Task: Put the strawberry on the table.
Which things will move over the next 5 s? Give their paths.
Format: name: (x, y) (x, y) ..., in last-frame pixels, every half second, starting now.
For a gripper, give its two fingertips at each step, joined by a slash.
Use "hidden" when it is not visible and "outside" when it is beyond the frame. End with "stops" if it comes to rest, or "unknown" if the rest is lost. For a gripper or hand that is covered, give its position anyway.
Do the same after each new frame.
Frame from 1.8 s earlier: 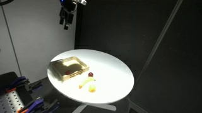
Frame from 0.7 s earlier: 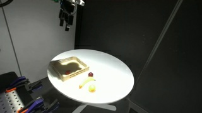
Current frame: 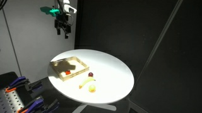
gripper: (66, 39)/(59, 35) (65, 45)/(57, 42) (64, 52)/(56, 49) (65, 57)/(57, 54) (68, 61)/(61, 58) (70, 65)/(63, 62) (69, 66)/(62, 63) (69, 66)/(62, 63) (69, 67)/(63, 64) (70, 68)/(63, 65) (71, 68)/(63, 66)

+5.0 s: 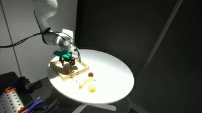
red strawberry: (68, 73) (68, 73) (68, 73) (68, 73) (68, 73) (68, 73) (68, 73) (69, 71) (69, 68) (70, 65) (74, 64)
gripper: (71, 68)/(63, 66) (72, 69)/(63, 67) (72, 70)/(64, 68) (72, 71)/(64, 69) (72, 72)/(64, 70) (73, 72)/(65, 71) (71, 73)/(67, 72) (72, 71)/(67, 70) (71, 68)/(67, 67) (73, 64)/(69, 63) (77, 64)/(73, 62)

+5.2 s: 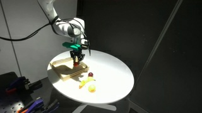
red strawberry: (76, 64) (79, 67) (79, 71) (79, 75) (79, 76) (80, 77) stops
gripper: (79, 64)/(75, 63) (82, 67)/(78, 65) (82, 72)/(79, 70) (82, 75)/(78, 73) (82, 77)/(79, 75) (83, 77)/(80, 75) (83, 78)/(80, 75) (84, 78)/(80, 76) (85, 78)/(79, 74) (85, 77)/(79, 73) (83, 75)/(76, 71)

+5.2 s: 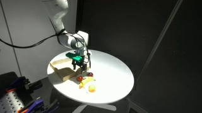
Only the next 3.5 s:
gripper: (82, 74)/(75, 70) (79, 70)/(72, 67) (77, 66)/(70, 62) (75, 61)/(68, 57) (71, 56)/(64, 52) (66, 53)/(59, 49) (65, 51)/(57, 47) (65, 50)/(57, 46)

